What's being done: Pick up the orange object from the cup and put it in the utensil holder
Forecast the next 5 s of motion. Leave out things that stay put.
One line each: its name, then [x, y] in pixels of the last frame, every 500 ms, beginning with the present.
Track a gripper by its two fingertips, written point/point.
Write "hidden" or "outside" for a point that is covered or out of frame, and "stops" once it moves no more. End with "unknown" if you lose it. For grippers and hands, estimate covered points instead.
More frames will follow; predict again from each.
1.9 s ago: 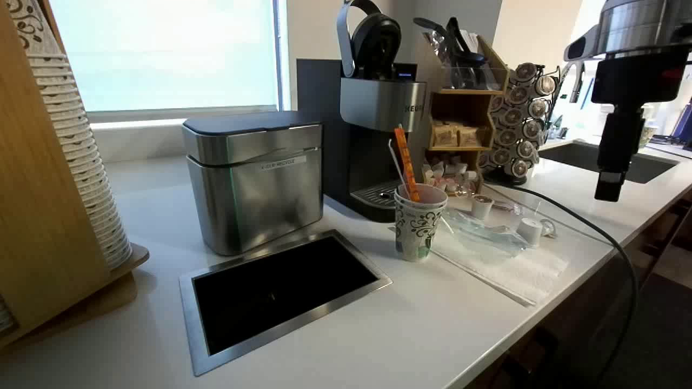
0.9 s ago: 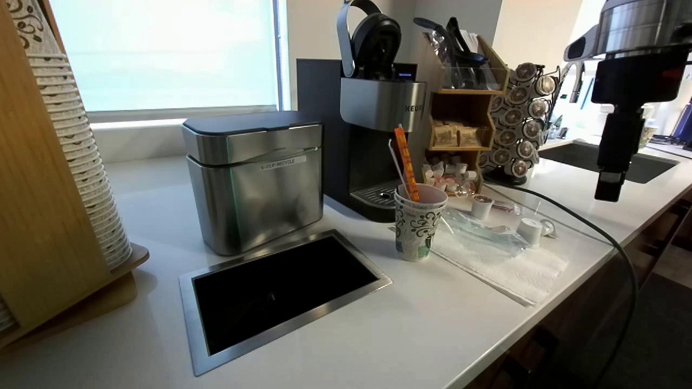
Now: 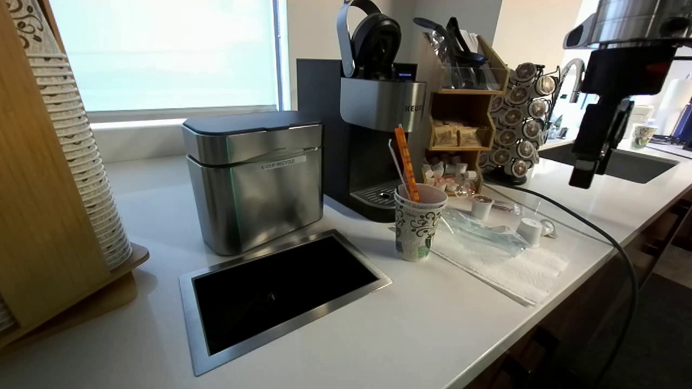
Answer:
orange stick packet: [410, 176] [410, 176] [410, 176] [410, 176] [410, 176] [409, 176] [407, 176] [407, 176] [400, 173] [398, 167] [408, 159]
patterned paper cup: [417, 223] [417, 223] [417, 223] [417, 223] [417, 223] [417, 222] [416, 221] [417, 221] [404, 224] [397, 229] [408, 234]
gripper: [595, 175]/[582, 188] [547, 134]/[515, 138] [541, 131]/[504, 131] [469, 123]/[426, 117] [449, 138]/[402, 138] [448, 136]/[401, 137] [431, 140]/[385, 145] [409, 143]/[378, 148] [392, 146]/[388, 147] [395, 129]/[391, 130] [418, 117]/[414, 118]

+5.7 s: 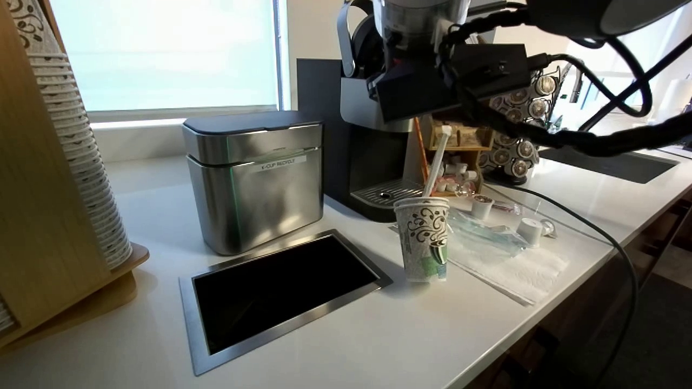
orange stick packet: [422, 149] [417, 160] [416, 180] [422, 166] [460, 113] [498, 60] [539, 19] [590, 11] [640, 3] hidden hidden
patterned paper cup: [423, 240] [425, 245] [424, 257] stops
white stick packet: [434, 173] [421, 190] [414, 240] [428, 239] stops
gripper: [413, 110]/[408, 111] [406, 119]/[402, 121] [400, 121]/[396, 122] [398, 113]/[393, 115] [440, 14]/[435, 15] outside outside outside outside outside outside

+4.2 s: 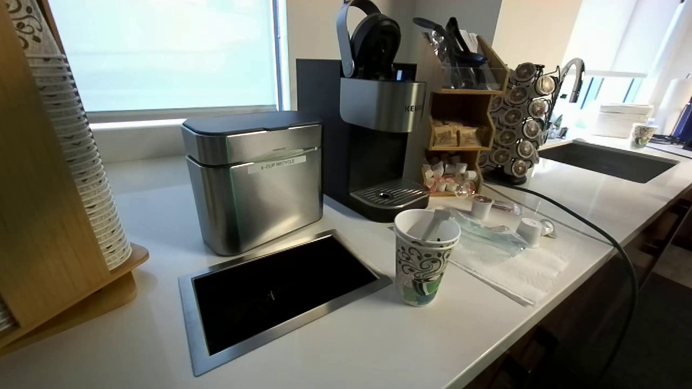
orange stick packet: hidden hidden hidden hidden hidden hidden [528, 4] [515, 9] [504, 11] [497, 11] [484, 25]

